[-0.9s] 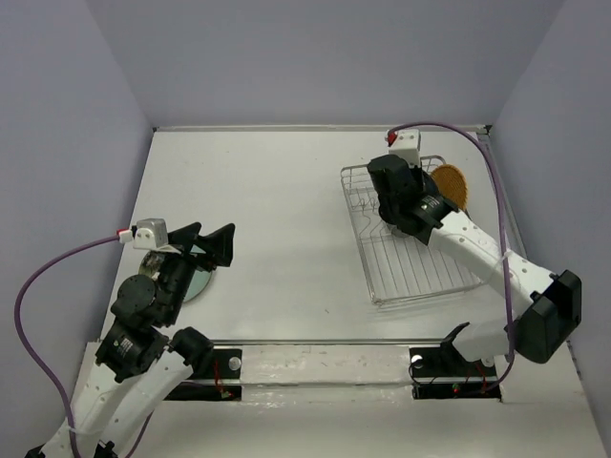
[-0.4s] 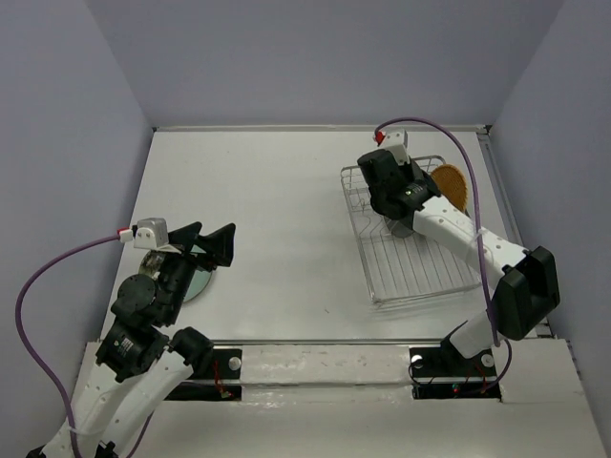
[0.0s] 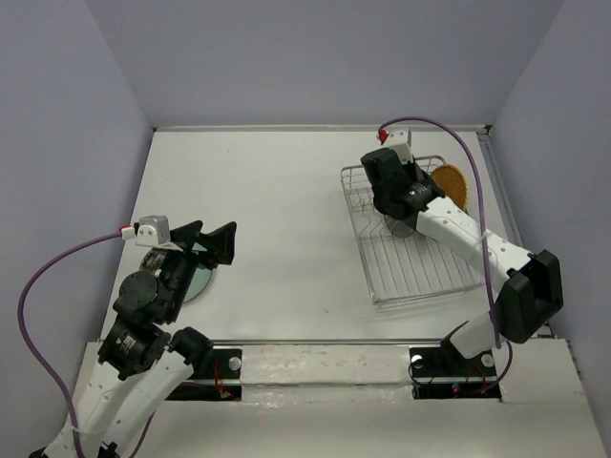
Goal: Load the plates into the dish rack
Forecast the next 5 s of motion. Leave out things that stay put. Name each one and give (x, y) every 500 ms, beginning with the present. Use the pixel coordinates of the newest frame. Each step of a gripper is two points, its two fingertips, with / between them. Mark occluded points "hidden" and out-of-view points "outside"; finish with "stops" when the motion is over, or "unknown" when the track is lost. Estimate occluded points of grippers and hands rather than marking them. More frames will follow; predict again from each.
green plate with flower: (177, 271) (177, 271) (177, 271) (177, 271) (177, 271) (177, 271) (196, 255) (220, 236) (245, 216) (368, 160) (383, 175)
small black plate: (390, 192) (390, 196) (389, 204) stops
robot's left gripper: (201, 220)/(233, 221) (201, 219)/(233, 221) (202, 219)/(234, 221) (201, 217)/(233, 218) (184, 219)/(216, 218) (185, 220)/(218, 219) (186, 220)/(219, 220) (186, 220)/(219, 219) (189, 219)/(221, 220) stops
robot's right gripper: (416, 179)/(416, 179) (416, 186)/(416, 186) (397, 193)/(411, 192) (330, 189)/(345, 188) (229, 261)/(240, 259) (207, 266)/(217, 267) (200, 267)/(203, 267) (215, 265)/(215, 265) (273, 214)/(273, 214) (400, 163)/(400, 163) (413, 175)/(413, 175)

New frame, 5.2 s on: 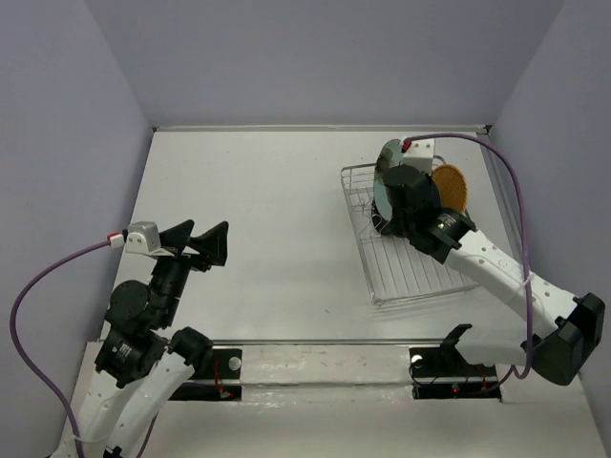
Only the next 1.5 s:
green plate with flower: (390, 181) (377, 198) (372, 203) (373, 204)
robot's right gripper: (414, 178)/(414, 178) (396, 194)/(396, 194) (390, 188)/(405, 188) (397, 174)/(432, 174)

